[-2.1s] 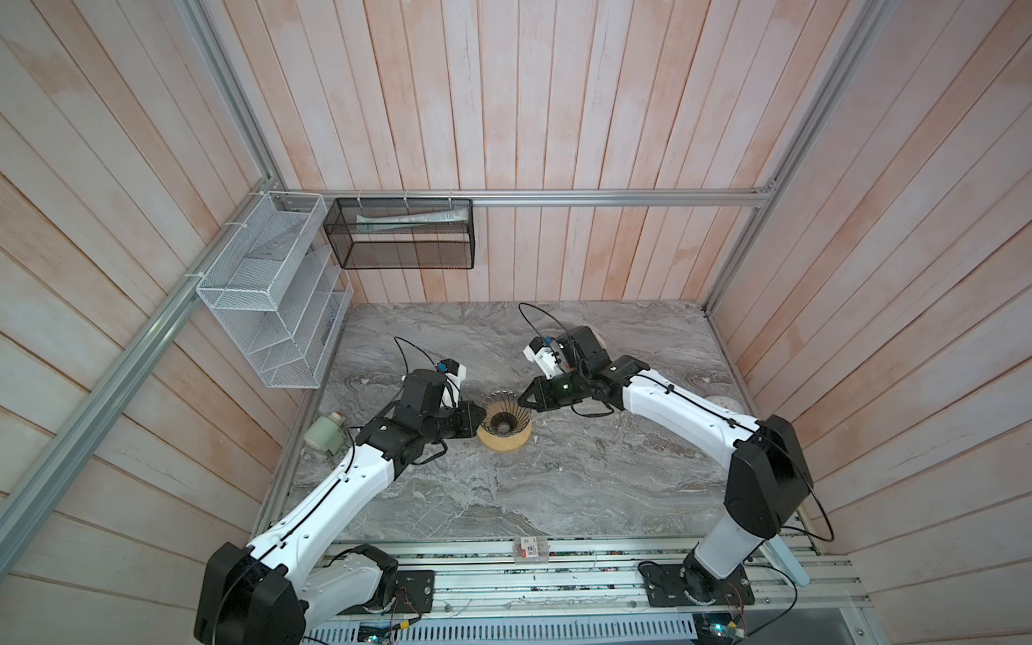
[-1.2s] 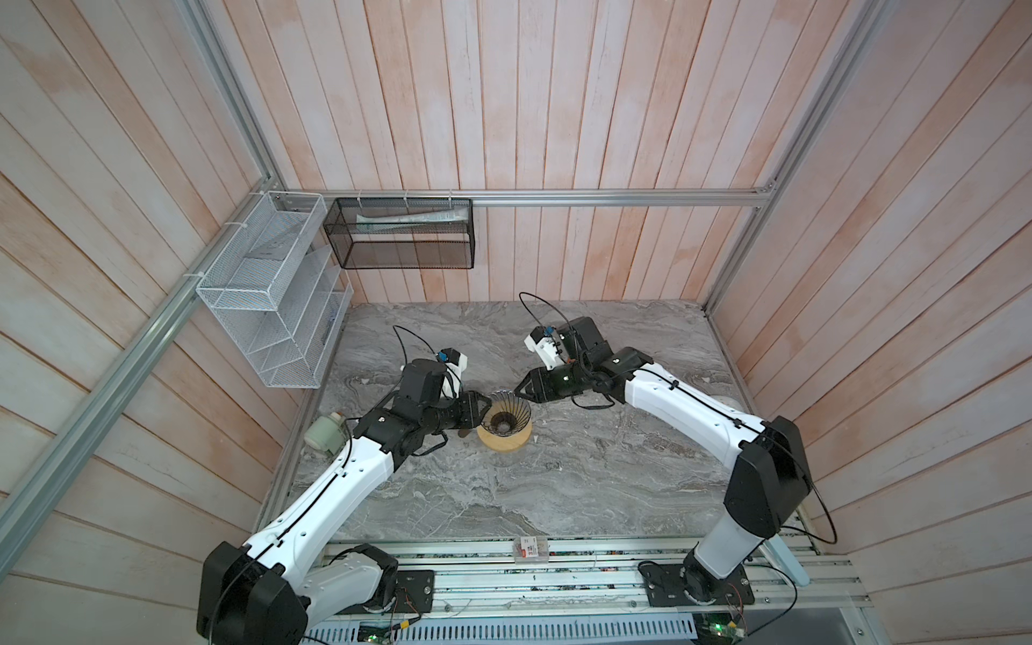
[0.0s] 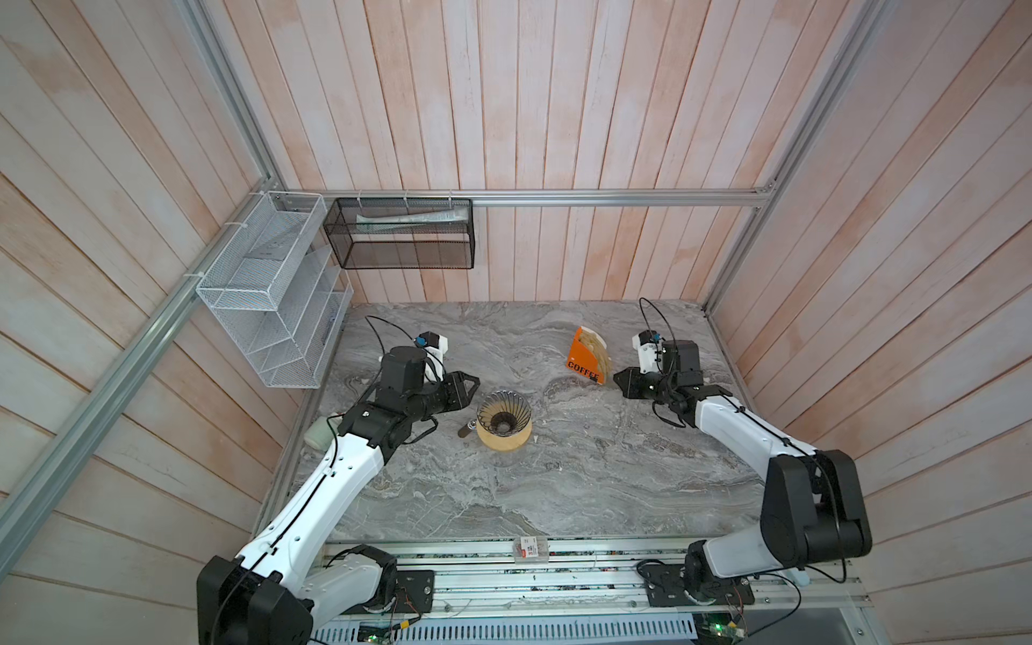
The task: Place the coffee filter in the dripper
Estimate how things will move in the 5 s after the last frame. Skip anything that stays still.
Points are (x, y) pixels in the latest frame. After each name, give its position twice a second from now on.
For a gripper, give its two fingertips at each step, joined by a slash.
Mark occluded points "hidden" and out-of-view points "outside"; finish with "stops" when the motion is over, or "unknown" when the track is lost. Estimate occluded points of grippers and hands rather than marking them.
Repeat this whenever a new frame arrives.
robot's right gripper: (614, 377)/(619, 377) (604, 371)/(609, 371) (600, 365)/(605, 366) (595, 365)/(600, 365) stops

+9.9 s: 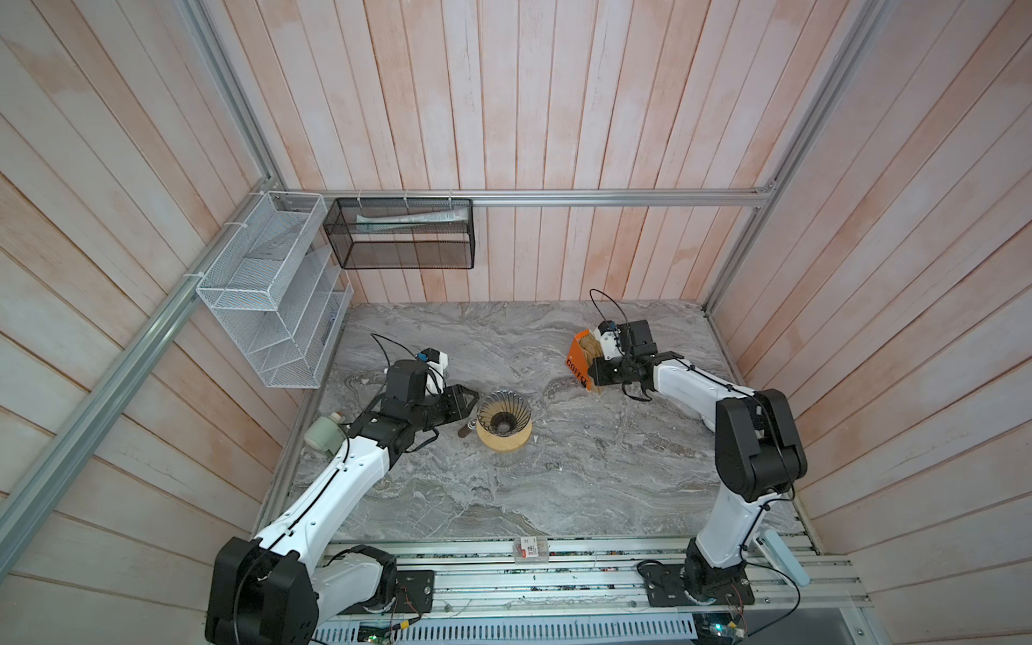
brown paper coffee filter: (592, 358) (592, 359) (592, 361) (592, 362) (593, 363) (594, 365) (595, 369) (596, 376) (598, 386) (597, 397) (581, 388)
robot's right gripper: (588, 372)/(592, 371) (588, 375)/(593, 374) (589, 375)/(590, 375) (590, 379)/(590, 379) (591, 379)/(591, 379) (593, 381)/(593, 381) (594, 387)/(595, 387) (596, 393)/(597, 393) (598, 400)/(599, 400) (599, 401)/(600, 401) (584, 385)/(584, 384)

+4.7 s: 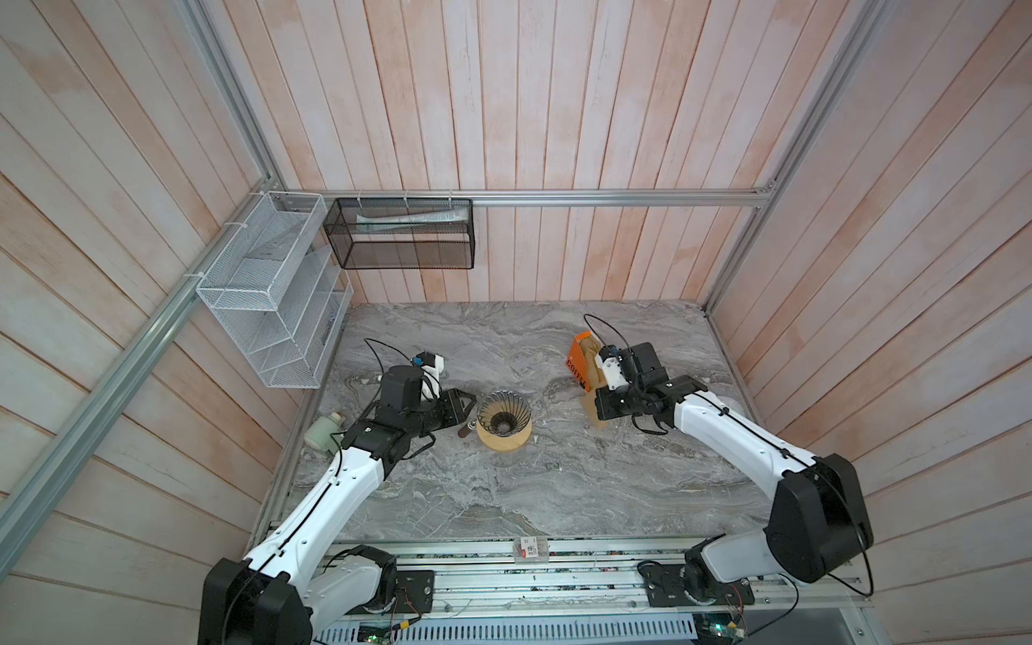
brown paper coffee filter: (597, 402) (570, 378) (536, 380) (512, 404) (502, 408) stops
robot's right gripper: (596, 402)/(597, 402) (574, 376)/(575, 375) (540, 387)/(541, 387) (521, 411)/(521, 411) (508, 410)/(513, 405) (528, 395)/(533, 391) (530, 396)/(532, 395) (527, 397)/(527, 396) (524, 402)/(525, 401) (523, 405)/(524, 405) (522, 412)/(522, 411)

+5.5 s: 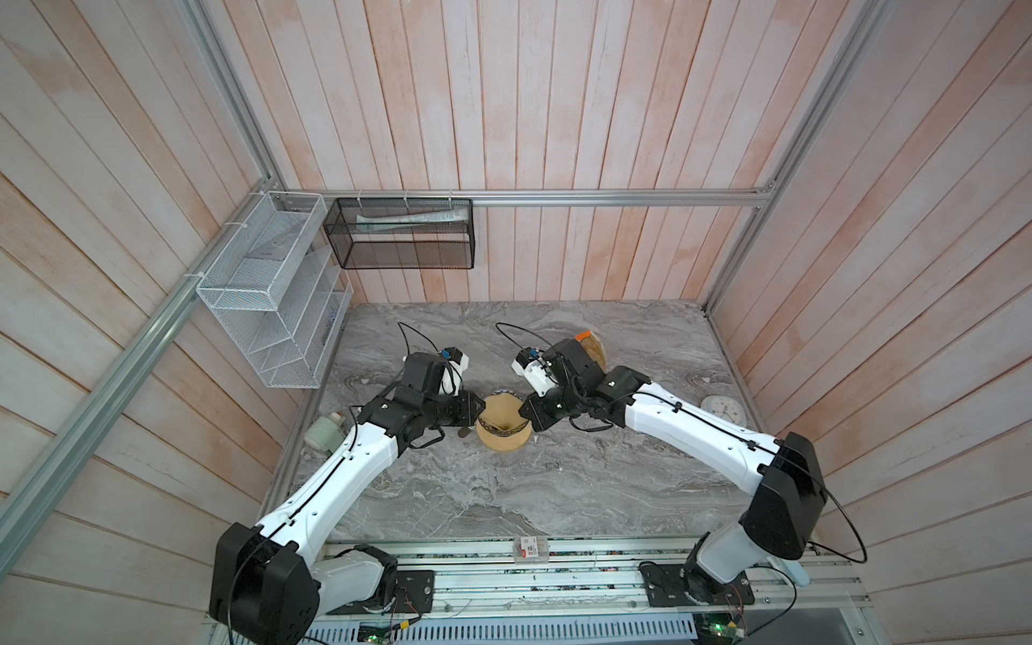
robot's left gripper: (477, 406)/(485, 406) (479, 406)/(486, 406) (479, 406)/(486, 406) (478, 399)/(486, 399) (482, 401)/(490, 401) (494, 424)/(501, 425) (493, 426)/(501, 427) (493, 425)/(500, 425) (493, 424)/(501, 424) (492, 418)/(500, 419) (491, 414)/(499, 414)
robot's right gripper: (520, 413)/(521, 412) (519, 414)/(520, 414) (515, 409)/(516, 409) (515, 402)/(516, 402) (515, 396)/(516, 396) stops

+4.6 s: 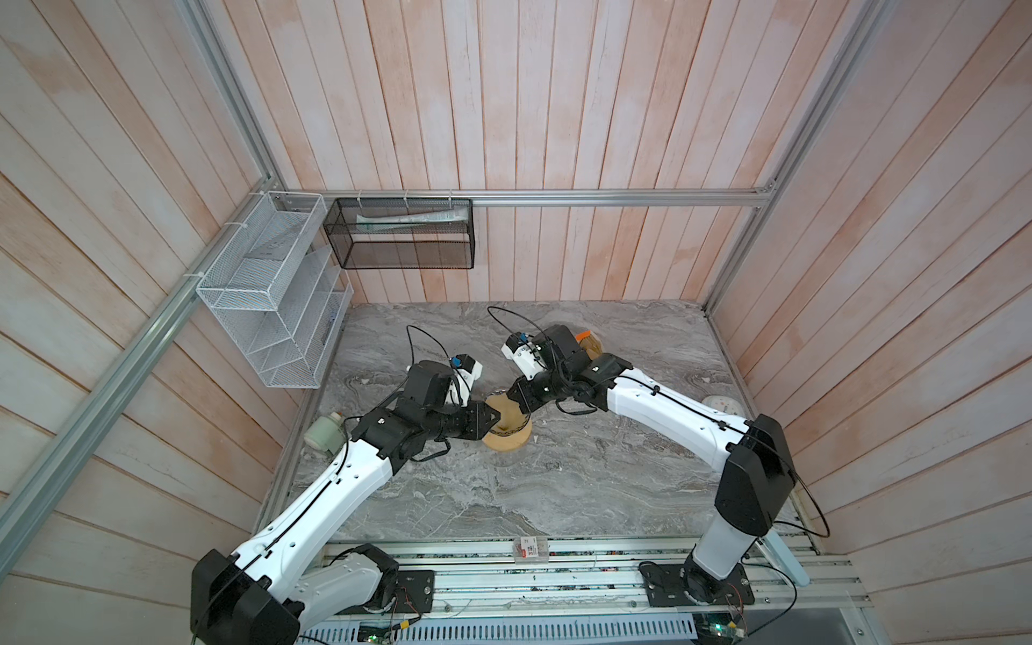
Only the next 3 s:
robot's left gripper: (492, 416)/(500, 417) (490, 413)/(498, 414) (486, 401)/(494, 402) (433, 362)/(472, 356) (387, 369)/(428, 360) (376, 384)/(417, 379) (378, 394)/(416, 391)
robot's right gripper: (508, 395)/(509, 395) (509, 392)/(510, 391) (510, 388)/(511, 388) (576, 353)/(606, 350) (665, 374)/(702, 385) (676, 392)/(714, 405) (671, 389)/(711, 400)

